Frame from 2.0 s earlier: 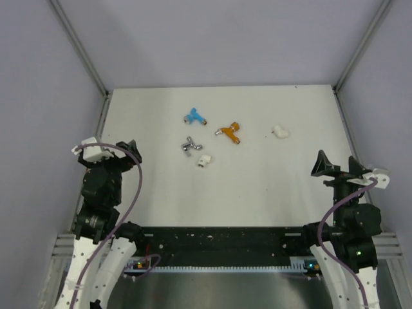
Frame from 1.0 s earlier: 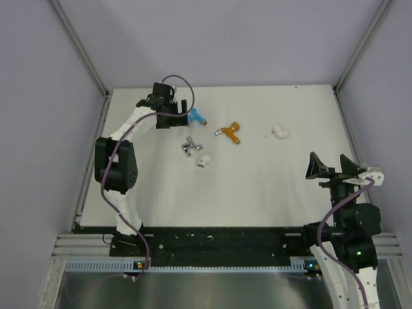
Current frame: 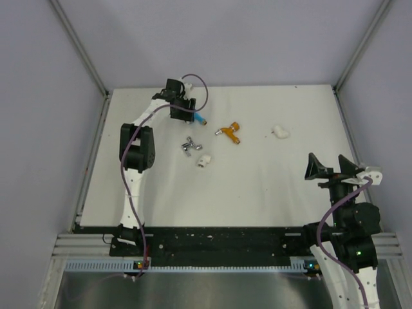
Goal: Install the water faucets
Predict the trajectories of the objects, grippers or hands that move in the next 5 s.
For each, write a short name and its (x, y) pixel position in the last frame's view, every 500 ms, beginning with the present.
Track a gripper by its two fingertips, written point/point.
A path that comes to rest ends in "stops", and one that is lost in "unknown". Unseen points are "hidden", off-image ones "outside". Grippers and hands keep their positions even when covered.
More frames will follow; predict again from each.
blue faucet: (195, 117) (198, 116) (194, 111) (196, 128) (198, 130) (201, 133) (204, 135) (206, 148) (206, 155) (205, 161) (204, 162)
robot's left gripper: (182, 119)/(193, 121) (187, 121)/(194, 123) (182, 117)/(191, 118) (184, 138)/(193, 137) (187, 142)/(196, 142) (189, 143)/(199, 144) (184, 143)/(203, 147) (194, 141)/(201, 145) (205, 148)/(207, 153) (213, 156)/(213, 162) (212, 156)/(213, 159)
robot's right gripper: (311, 152)/(340, 154) (307, 152)/(335, 153) (275, 144)/(296, 142) (235, 147)/(246, 143) (208, 139)/(217, 133) (207, 135)/(209, 133) (211, 137)/(213, 135) (216, 148)/(217, 144) (216, 156)/(216, 151) (215, 159)/(215, 154) (215, 160)/(215, 155)

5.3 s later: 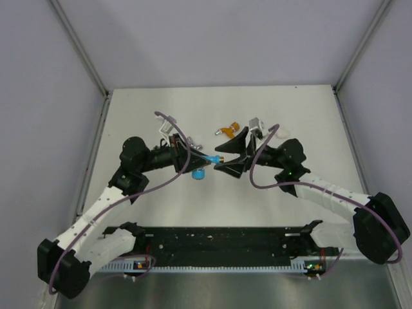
blue faucet: (203, 164) (163, 155) (148, 159) (146, 158) (143, 158) (141, 158) (143, 158) (145, 158) (158, 159) (187, 158) (205, 153)
white elbow pipe fitting: (204, 161) (204, 161) (204, 161) (204, 161) hidden hidden hidden hidden hidden (227, 149) (232, 144)
robot's left gripper: (208, 157)/(210, 160) (159, 149)/(166, 151) (144, 156)/(151, 157) (142, 156)/(149, 157) (138, 156)/(145, 156) (135, 156)/(143, 156) (135, 156)/(142, 155) (136, 156)/(143, 156) (153, 155)/(159, 156) (189, 151)/(192, 152) (208, 147)/(210, 148)
robot's right gripper: (214, 165)/(215, 149) (210, 152)/(225, 139) (201, 159)/(210, 147) (203, 182)/(210, 170) (201, 177)/(213, 164) (200, 181)/(211, 169) (202, 178)/(210, 169) (201, 175)/(208, 169) (213, 172)/(220, 165) (225, 151)/(234, 143) (228, 147)/(238, 138)

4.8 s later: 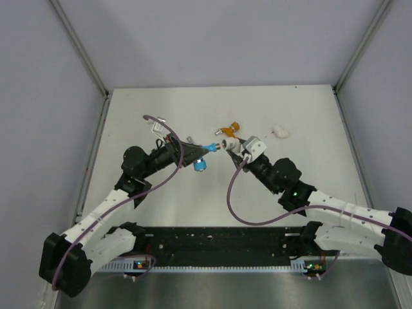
blue faucet: (202, 154) (205, 149) (206, 148) (206, 149) (206, 150) (206, 150) (207, 150) (208, 150) (208, 149) (205, 149) (202, 150)
robot's left gripper: (205, 148)/(207, 149) (210, 141)/(211, 141) (210, 143)/(212, 144) (211, 145)/(213, 145) (210, 142)/(211, 141) (211, 144)/(212, 143) (210, 144)/(212, 144) (212, 145)/(213, 145) (212, 144)/(214, 143) (207, 144)/(209, 143) (206, 144)/(206, 143)

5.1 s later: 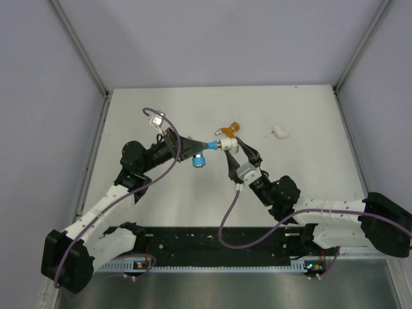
blue faucet: (201, 151) (202, 151) (203, 152) (203, 154) (203, 155) (202, 157) (202, 158) (202, 160) (200, 163) (201, 166) (202, 169)
white elbow pipe fitting: (229, 145) (229, 144) (229, 145) (227, 144) (226, 144) (227, 146) (229, 149) (228, 152) (226, 155) (226, 159) (226, 165)
robot's left gripper: (206, 144)/(206, 143) (206, 144)/(208, 144) (207, 146)/(209, 147) (208, 148)/(210, 151) (207, 152)/(210, 156) (206, 153)/(209, 157) (207, 153)/(210, 157) (209, 154)/(211, 158) (206, 156)/(208, 162) (207, 161)/(209, 168) (207, 163)/(209, 169)
robot's right gripper: (225, 146)/(235, 138) (225, 144)/(235, 136) (225, 147)/(235, 139) (224, 147)/(233, 138) (222, 149)/(231, 139) (223, 152)/(231, 141) (224, 153)/(232, 143) (225, 155)/(233, 144) (223, 158)/(230, 147) (225, 167)/(230, 156) (225, 170)/(230, 161)

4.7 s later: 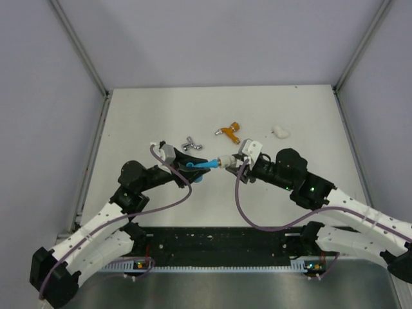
blue faucet: (202, 167) (202, 171) (197, 167) (186, 162) (167, 158) (163, 161) (162, 161) (162, 161) (169, 161) (179, 161) (190, 160)
white elbow pipe fitting: (227, 162) (225, 167) (224, 172) (224, 177) (225, 185) (225, 185) hidden hidden hidden hidden (223, 166)
robot's left gripper: (208, 161)/(210, 168) (207, 164)/(209, 168) (205, 166)/(207, 168) (187, 154)/(190, 157) (163, 149)/(168, 151) (162, 154)/(167, 155) (161, 154)/(167, 155) (161, 154)/(167, 155) (164, 155)/(169, 156) (186, 156)/(190, 158) (196, 152)/(198, 154)
robot's right gripper: (226, 167)/(231, 157) (224, 173)/(229, 164) (225, 174)/(229, 168) (226, 180)/(232, 176) (225, 188)/(232, 187) (223, 185)/(237, 181) (222, 190)/(233, 180) (225, 195)/(231, 184) (225, 191)/(229, 183) (221, 181)/(225, 170) (222, 172)/(226, 161)

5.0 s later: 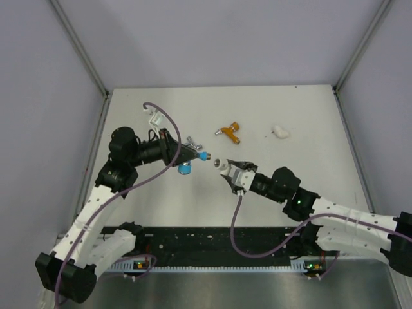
blue faucet: (190, 160) (191, 159) (193, 154) (194, 155) (194, 156) (194, 157) (194, 158) (193, 160) (193, 162) (192, 164) (190, 170)
white elbow pipe fitting: (223, 166) (221, 155) (220, 154) (221, 152) (220, 153) (219, 154) (217, 155) (216, 158) (217, 161) (218, 165) (216, 171)
robot's left gripper: (196, 152)/(198, 154) (196, 152)/(199, 153) (197, 147)/(200, 147) (199, 146)/(201, 147) (199, 148)/(202, 149) (199, 148)/(202, 149) (198, 150)/(201, 150) (198, 151)/(200, 150) (199, 149)/(201, 150) (198, 156)/(201, 161) (195, 164)/(197, 172)
robot's right gripper: (221, 172)/(226, 161) (220, 159)/(226, 150) (219, 156)/(225, 148) (219, 154)/(225, 146) (219, 155)/(226, 147) (218, 156)/(223, 149) (216, 157)/(220, 150) (216, 158)/(221, 151) (218, 161)/(223, 152) (217, 170)/(221, 159) (214, 178)/(216, 165)

